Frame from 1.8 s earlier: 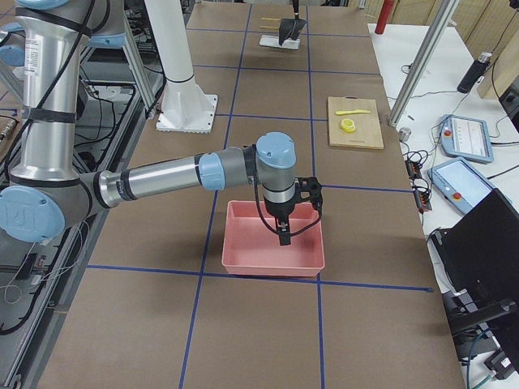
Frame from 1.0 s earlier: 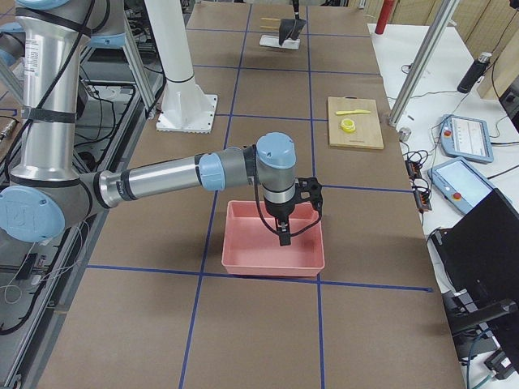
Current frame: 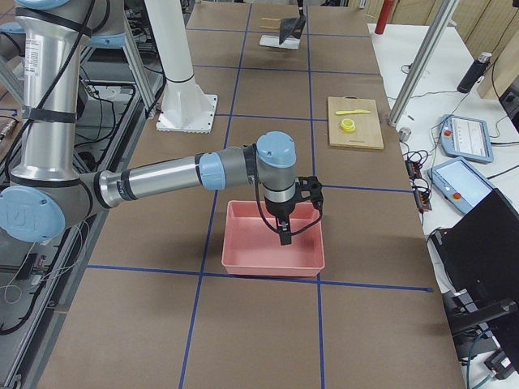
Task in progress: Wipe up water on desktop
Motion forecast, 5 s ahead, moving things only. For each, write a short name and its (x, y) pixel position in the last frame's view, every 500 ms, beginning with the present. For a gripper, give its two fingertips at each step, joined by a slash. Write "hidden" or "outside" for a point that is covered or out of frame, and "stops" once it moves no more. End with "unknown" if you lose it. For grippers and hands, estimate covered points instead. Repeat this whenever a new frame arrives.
grey and pink cloth: (292, 28) (303, 27) (314, 25) (317, 39) (314, 52) (310, 59) (307, 67) (307, 68) stops
left gripper: (285, 245)/(285, 240) (288, 240)/(288, 235) (291, 235)/(291, 230) (298, 217)/(298, 212) (302, 187)/(303, 183) (304, 152)/(305, 148) (305, 119)/(307, 115) (286, 107)/(289, 104) (276, 98)/(279, 96) (282, 97)/(285, 94) (286, 96)/(288, 93)
right gripper: (302, 18)/(302, 16) (311, 11)/(311, 10) (320, 5)/(321, 3) (318, 15)/(319, 14) (314, 27)/(316, 26) (311, 35)/(313, 34) (308, 43)/(311, 42) (310, 44)/(312, 43) (310, 45)/(312, 44) (308, 46)/(310, 45) (305, 46)/(307, 46)

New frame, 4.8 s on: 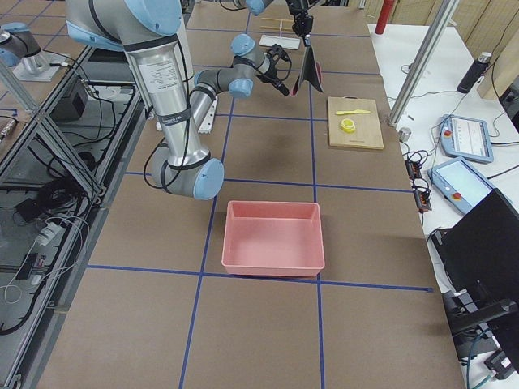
grey and pink cloth: (308, 71) (303, 72) (298, 72) (297, 72) (297, 72) (291, 84) (284, 101) (281, 109) stops
right gripper: (307, 46)/(309, 45) (302, 47)/(304, 46) (296, 47)/(299, 46) (295, 47)/(298, 46) (294, 47)/(298, 46) (295, 47)/(299, 46) (296, 48)/(301, 46) (301, 42)/(307, 40) (311, 30)/(315, 29) outside outside

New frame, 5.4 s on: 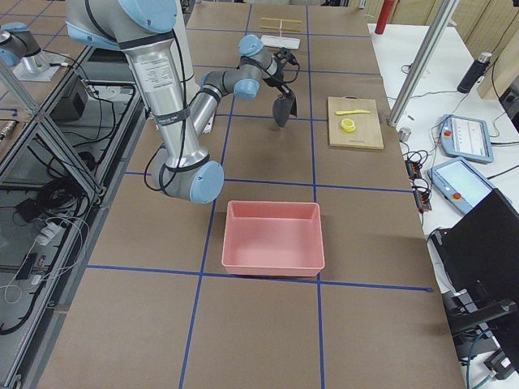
grey and pink cloth: (284, 109) (284, 117) (284, 125) (278, 139) (266, 160) (260, 158) (261, 130) (261, 110) (258, 122) (255, 135) (252, 146)
left gripper: (289, 94)/(290, 92) (287, 105)/(289, 104) (286, 116)/(288, 115) (278, 131)/(279, 130) (261, 151)/(262, 149) (253, 147)/(255, 145) (257, 116)/(259, 115) (259, 95)/(261, 93) (255, 112)/(256, 111) (250, 130)/(252, 128) (246, 146)/(247, 144)

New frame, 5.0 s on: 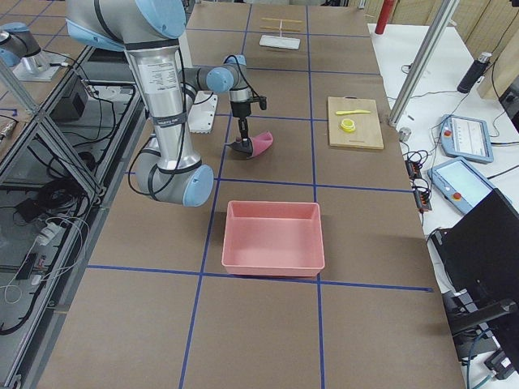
grey and pink cloth: (252, 146) (251, 148) (249, 150) (248, 151) (255, 141) (264, 129) (272, 118) (285, 127) (288, 153) (283, 182) (279, 207)
left gripper: (246, 146)/(247, 144) (245, 142)/(246, 140) (244, 138)/(245, 136) (243, 133)/(244, 132) (249, 122)/(251, 121) (257, 110)/(258, 109) (264, 98)/(266, 97) (279, 108)/(281, 106) (283, 135)/(285, 133) (280, 163)/(282, 161) (276, 186)/(279, 183)

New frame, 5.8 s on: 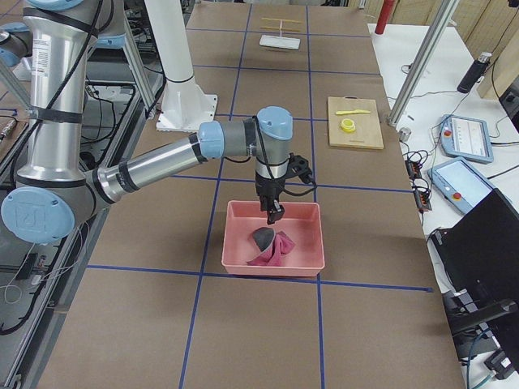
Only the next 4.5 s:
left gripper: (271, 224)/(274, 219) (264, 252)/(266, 246) (257, 279)/(258, 274) (253, 288)/(253, 282) (250, 290)/(251, 284) (248, 292)/(249, 286) (247, 293)/(248, 288) stops

